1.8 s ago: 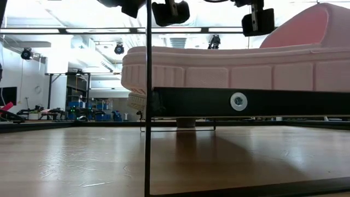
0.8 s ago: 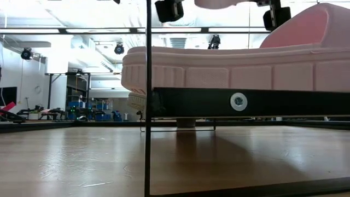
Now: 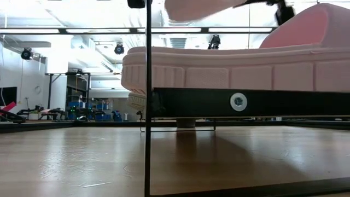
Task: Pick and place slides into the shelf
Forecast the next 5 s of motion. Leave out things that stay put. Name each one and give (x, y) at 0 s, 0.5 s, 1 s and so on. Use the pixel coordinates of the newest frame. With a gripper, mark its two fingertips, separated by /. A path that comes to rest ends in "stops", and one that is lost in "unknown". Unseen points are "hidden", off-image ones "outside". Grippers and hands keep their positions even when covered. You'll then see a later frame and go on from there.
pink slide sandal: (203, 3) (206, 1) (205, 1) (207, 1) (219, 2) (220, 5) (209, 15) (204, 21) (202, 27) (200, 33) (200, 37)
robot's right gripper: (232, 3)/(233, 6) outside (247, 0)/(248, 4) (252, 3)/(253, 7) (259, 8)/(260, 11) (263, 18)/(263, 21) (257, 36)/(258, 39) (254, 44)/(255, 47) (253, 59)/(254, 62) (256, 57)/(256, 60) (255, 57)/(256, 60)

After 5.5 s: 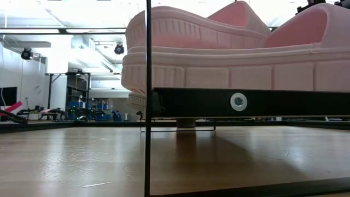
pink slide sandal: (200, 35) (200, 34) (200, 31) (199, 27) (197, 22) (195, 18) (195, 18) (193, 17) (190, 15) (185, 14) (179, 12)
robot's left gripper: outside outside outside (124, 17)/outside (122, 22)/outside (123, 24)/outside (136, 22)/outside (148, 16)/outside (151, 8)/outside (147, 14)/(149, 5) (125, 11)/(126, 3)
robot's right gripper: (255, 56)/(256, 59) (255, 56)/(256, 59) (256, 53)/(257, 56) (255, 49)/(256, 52) (254, 46)/(255, 49) (250, 39)/(251, 43) (248, 40)/(249, 43) (248, 40)/(249, 43) (248, 39)/(249, 42) (249, 35)/(252, 45) (252, 12)/(257, 31)

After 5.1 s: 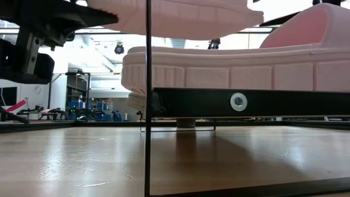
pink slide sandal: (178, 12) (185, 17) (192, 21) (202, 22) (208, 36) (205, 50) (210, 57) (215, 64) (219, 66) (219, 66) (223, 66)
pink slide sandal: (252, 61) (252, 61) (252, 61) (252, 61) (252, 61) (252, 61) (256, 60) (260, 59) (261, 59) (261, 59) (265, 58)
black metal frame shoe shelf: (241, 103) (241, 103) (241, 103) (241, 103) (241, 103) (241, 103) (245, 102) (248, 101) (249, 100) stops
robot's left gripper: (118, 14)/(120, 6) (101, 8)/(103, 0) (114, 20)/(116, 12) (149, 26)/(151, 18) (149, 49)/(152, 41) (151, 53)/(154, 45) (163, 73)/(166, 66) (165, 83)/(170, 71) (169, 88)/(173, 75) (168, 89)/(173, 76) (172, 93)/(177, 80)
robot's right gripper: (253, 7)/(258, 27) (263, 12)/(269, 30) (263, 12)/(269, 30) (263, 11)/(269, 29) (262, 9)/(268, 27) (262, 8)/(268, 26) (262, 8)/(268, 26) (262, 8)/(268, 26) (261, 3)/(267, 22) outside/(266, 19) outside/(265, 15)

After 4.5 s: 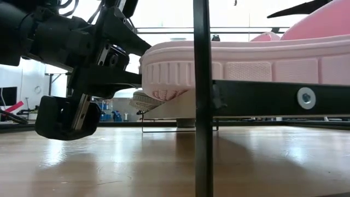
pink slide sandal: (219, 66) (223, 66) (224, 72) (224, 72) (224, 74) (224, 72) (224, 71) (222, 80) stops
pink slide sandal: (261, 59) (265, 58) (267, 59) (267, 58) (268, 56) stops
robot's left gripper: (168, 89)/(173, 76) (172, 93)/(177, 80) (174, 95)/(178, 83) (172, 89)/(177, 77) (172, 101)/(180, 82) (173, 94)/(186, 51) (168, 91)/(182, 51) (145, 119)/(166, 78) (107, 104)/(124, 70) (118, 47)/(123, 19) outside
robot's right gripper: outside/(266, 19) outside/(265, 15) outside/(265, 15) outside/(265, 15) outside/(265, 16) outside/(265, 15) outside/(265, 2) outside outside outside outside

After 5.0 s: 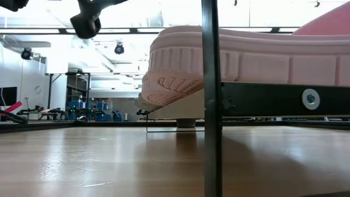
robot's left gripper: outside outside outside outside outside (120, 25)/(120, 25) (105, 38)/(105, 38) (92, 52)/(92, 52) (80, 56)/(80, 56) (81, 51)/(81, 51) (81, 49)/(81, 49)

